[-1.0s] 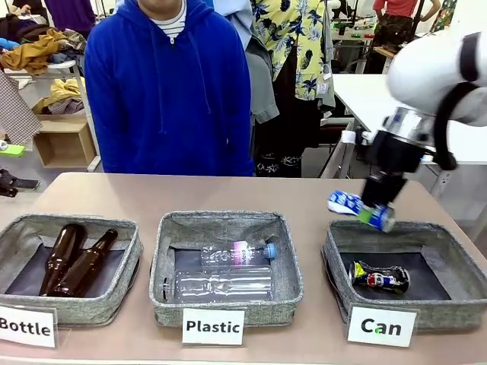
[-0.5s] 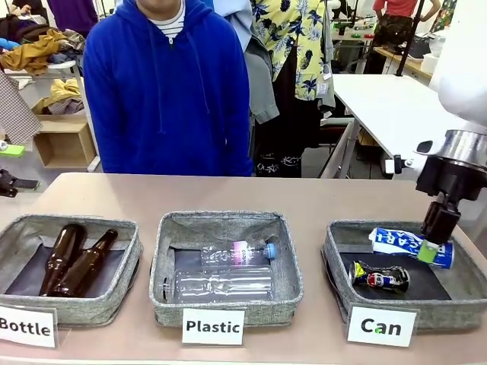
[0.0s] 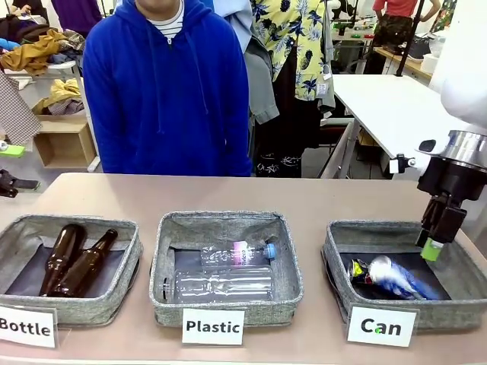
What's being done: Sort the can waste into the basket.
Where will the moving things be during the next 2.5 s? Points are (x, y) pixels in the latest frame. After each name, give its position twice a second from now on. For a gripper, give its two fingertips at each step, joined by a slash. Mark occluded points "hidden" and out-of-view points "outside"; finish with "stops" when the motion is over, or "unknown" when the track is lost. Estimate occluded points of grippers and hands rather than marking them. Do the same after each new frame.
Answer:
blue and white can: (403, 281) (407, 286) (412, 291) stops
robot's right gripper: (421, 248)/(425, 258) (405, 240)/(407, 244) (373, 194)/(382, 166) (369, 186)/(379, 154) stops

